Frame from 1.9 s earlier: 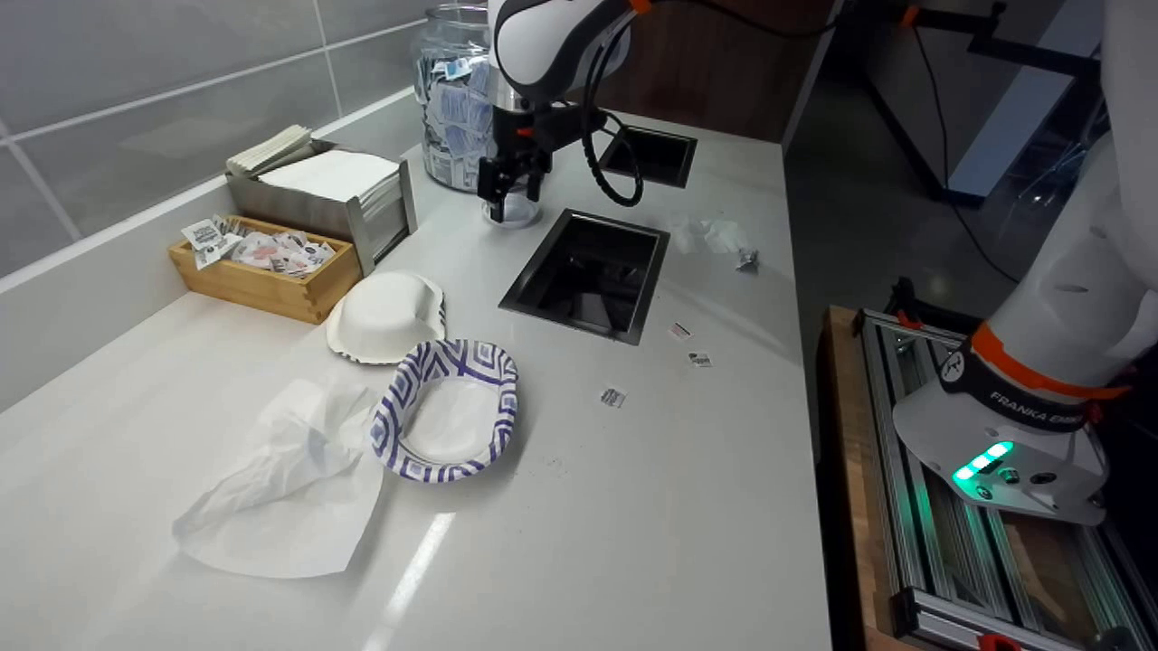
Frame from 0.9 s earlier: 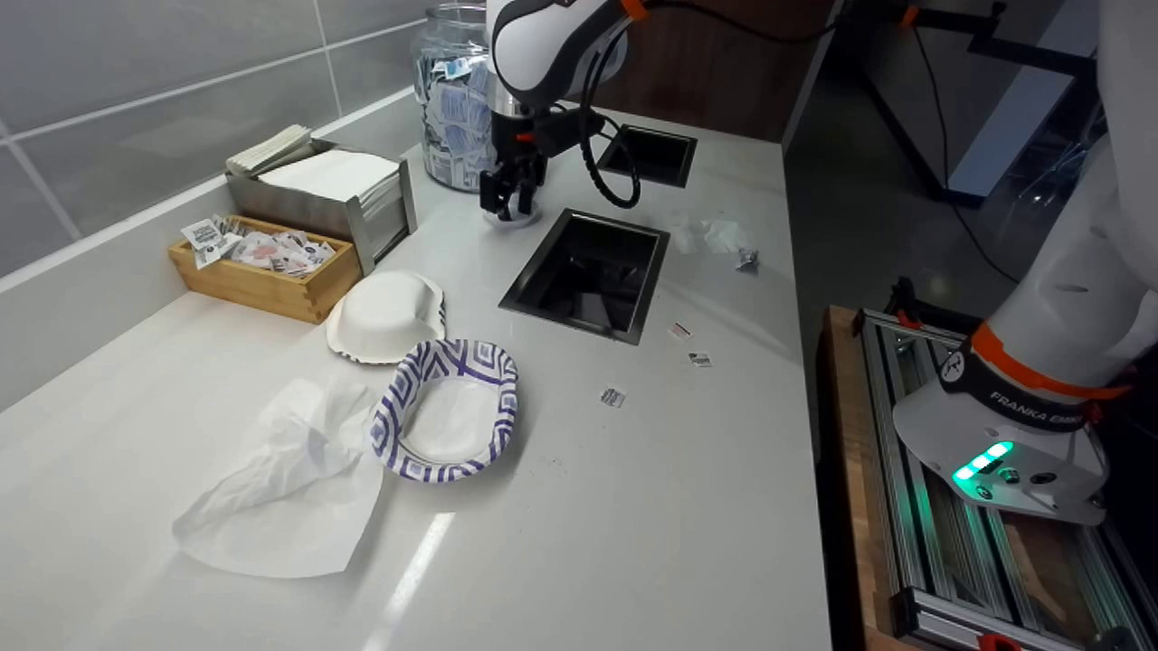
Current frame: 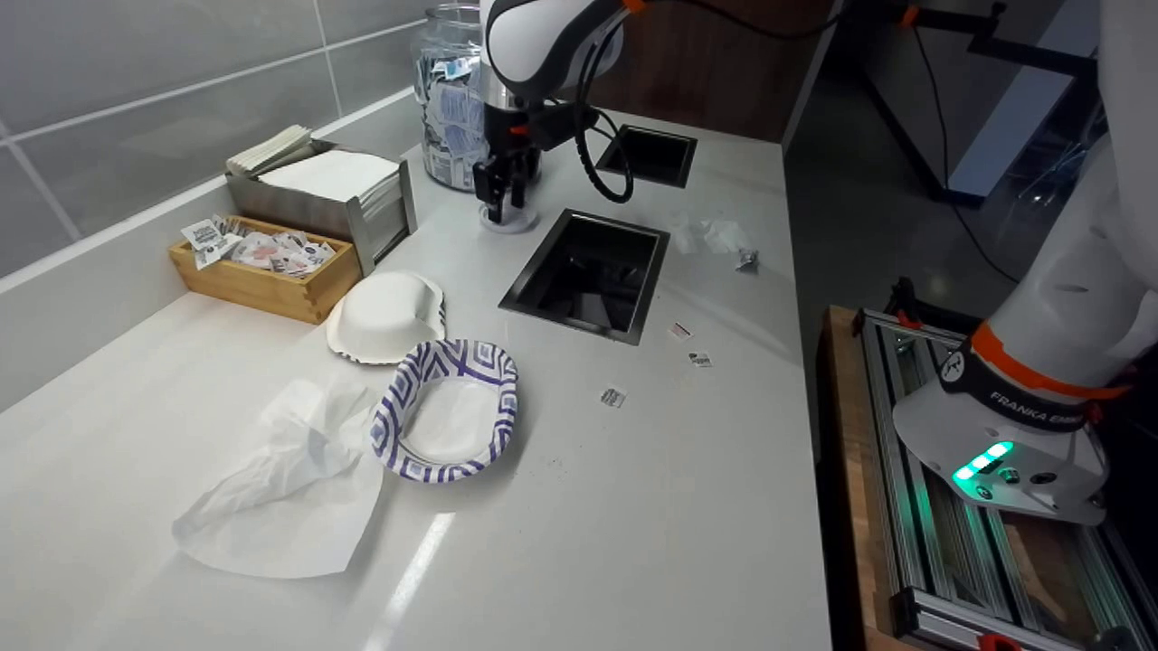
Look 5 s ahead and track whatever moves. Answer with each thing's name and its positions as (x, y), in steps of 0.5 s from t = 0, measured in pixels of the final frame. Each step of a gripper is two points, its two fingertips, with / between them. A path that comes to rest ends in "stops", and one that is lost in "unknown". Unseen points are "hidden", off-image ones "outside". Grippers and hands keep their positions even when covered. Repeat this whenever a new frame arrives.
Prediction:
gripper: (517, 207)/(498, 220) (515, 183)/(484, 204) (525, 196)/(494, 217) (528, 205)/(498, 226) (520, 213)/(500, 227) (500, 219)/(495, 222) (493, 222)/(493, 223) stops

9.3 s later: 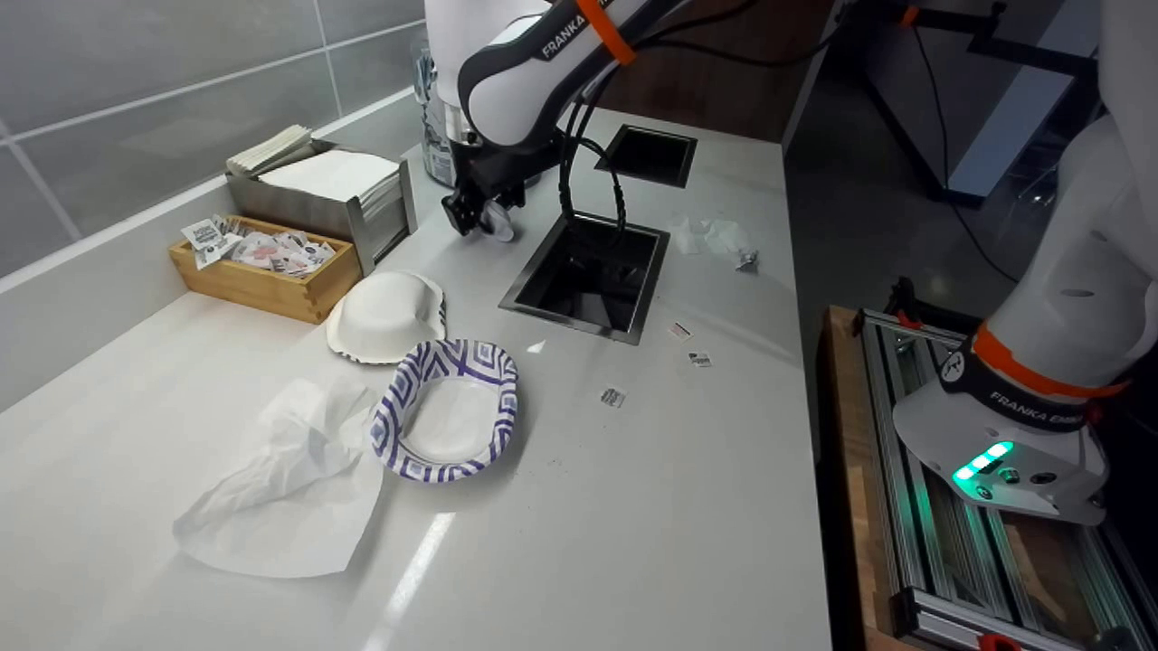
gripper: (489, 235)/(489, 235) (492, 235)/(491, 236) (492, 235)/(491, 236) (494, 235)/(493, 236) (499, 237)/(498, 238) (500, 237)/(499, 237) (492, 233)/(491, 234) (490, 223)/(474, 231) (501, 207)/(460, 227) (504, 187)/(458, 207) (506, 162)/(457, 180)

